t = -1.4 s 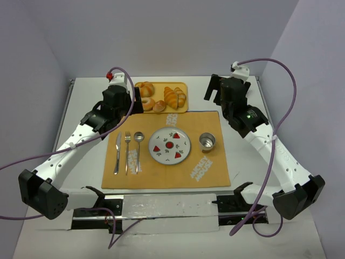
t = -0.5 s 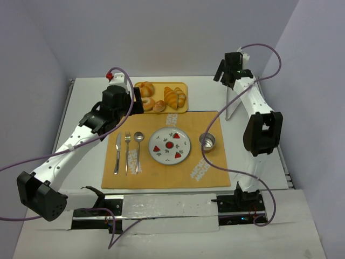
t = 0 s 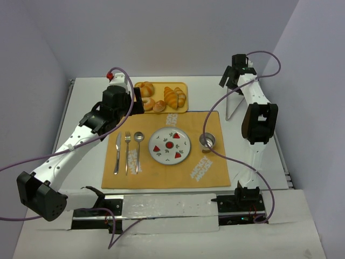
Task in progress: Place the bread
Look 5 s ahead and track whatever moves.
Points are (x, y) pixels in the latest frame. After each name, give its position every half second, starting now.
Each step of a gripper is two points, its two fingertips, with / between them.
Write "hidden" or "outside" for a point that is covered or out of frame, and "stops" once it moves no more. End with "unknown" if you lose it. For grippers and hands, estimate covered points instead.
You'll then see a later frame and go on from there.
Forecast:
metal tongs: (234, 102) (234, 102) (234, 102) (233, 102) (232, 102) (232, 100) (235, 93) (225, 89) (208, 87) (188, 92) (179, 98)
robot's right gripper: (225, 87)/(239, 94) (226, 97)/(240, 103) (224, 102)/(239, 107) (223, 107)/(238, 112) (224, 106)/(235, 110) (226, 107)/(233, 109) (229, 98)/(236, 100) (223, 97)/(231, 99) (204, 92)/(212, 93) (185, 96)/(193, 95) (176, 102)/(184, 101)

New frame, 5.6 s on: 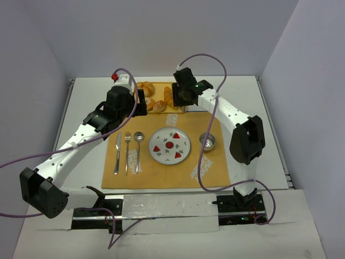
metal tongs: (177, 101) (176, 101) (175, 102) (175, 102) (178, 99) (181, 120) (182, 145) (183, 147) (183, 147) (185, 145) (187, 138)
large striped croissant: (171, 98) (171, 98) (171, 98) (170, 97) (170, 90) (169, 113) (166, 139) (167, 140) stops
robot's right gripper: (175, 104)/(183, 104) (174, 106)/(184, 105) (174, 107)/(182, 106) (175, 107)/(180, 106) (177, 102)/(183, 102) (183, 124)/(188, 123) (184, 151)/(189, 149) (186, 153)/(191, 151) (185, 155)/(193, 152) (187, 153)/(195, 150) (187, 146)/(195, 143)

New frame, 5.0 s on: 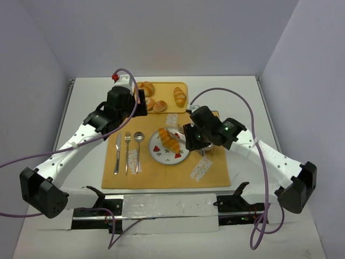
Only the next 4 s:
metal tongs: (187, 139) (195, 124) (218, 94) (231, 88) (238, 90) (236, 97) (234, 100) stops
robot's right gripper: (187, 147)/(195, 144) (190, 134)/(199, 133) (214, 97)/(222, 100) (227, 94)/(234, 97) (234, 95)/(243, 98) (230, 101)/(240, 105) (229, 102)/(240, 106) (228, 84)/(244, 90) (193, 89)/(210, 90)

